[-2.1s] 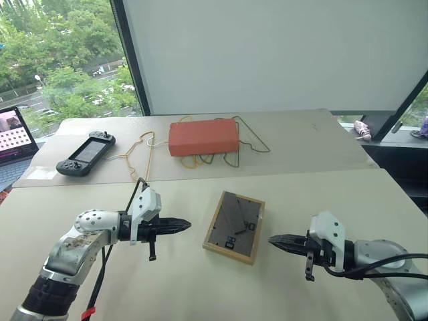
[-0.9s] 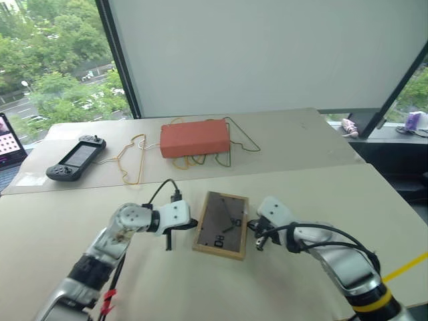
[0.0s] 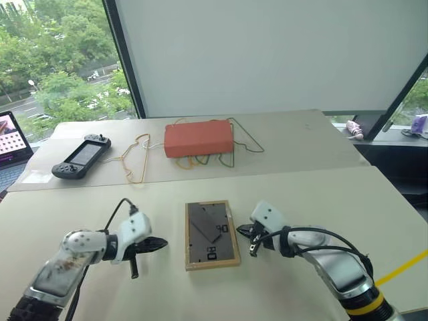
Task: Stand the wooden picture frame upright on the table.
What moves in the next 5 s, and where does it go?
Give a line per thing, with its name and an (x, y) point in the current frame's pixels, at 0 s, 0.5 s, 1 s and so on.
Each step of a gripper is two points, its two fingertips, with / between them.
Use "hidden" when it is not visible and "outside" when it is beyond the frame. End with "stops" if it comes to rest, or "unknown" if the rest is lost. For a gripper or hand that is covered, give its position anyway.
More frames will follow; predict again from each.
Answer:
wooden picture frame: (213, 234) (213, 234) (213, 234) (213, 234) (215, 234) (217, 235) (213, 233) (205, 230) (200, 226) (198, 225) (196, 223)
left gripper: (168, 242)/(167, 243) (171, 245)/(169, 247) (177, 237)/(176, 239) (178, 232)/(176, 233) (185, 230)/(183, 245) (187, 231)/(184, 254) (189, 231)/(184, 253) (197, 233)/(189, 256) (200, 240)/(191, 254) (198, 239)/(190, 253) (197, 237)/(189, 251)
right gripper: (236, 229)/(237, 230) (239, 229)/(239, 230) (241, 229)/(242, 230) (243, 229)/(244, 230) (244, 229)/(245, 230) (248, 241)/(249, 242) (243, 249)/(244, 250) (231, 249)/(232, 251) (222, 245)/(223, 247) (210, 229)/(212, 231) (199, 213)/(201, 215)

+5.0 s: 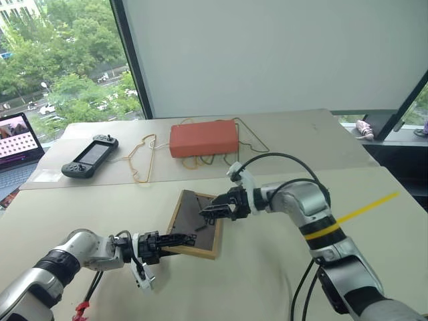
wooden picture frame: (196, 223) (196, 224) (199, 224) (197, 223) (201, 220) (203, 217) (219, 201) (228, 172) (225, 204) stops
left gripper: (197, 237)/(189, 251) (197, 237)/(189, 252) (200, 239)/(192, 253) (198, 237)/(190, 252) (203, 232)/(195, 249) (203, 228)/(195, 245) (186, 213)/(194, 235) (171, 210)/(185, 236) (165, 212)/(181, 233) (139, 209)/(161, 217) (151, 209)/(173, 210)
right gripper: (199, 213)/(201, 215) (179, 224)/(181, 226) (200, 226)/(201, 233) (251, 220)/(250, 251) (204, 223)/(208, 247) (210, 222)/(213, 239) (225, 204)/(227, 216) (234, 175)/(238, 177) (242, 215)/(247, 213) (276, 229)/(291, 224) (285, 201)/(315, 203)

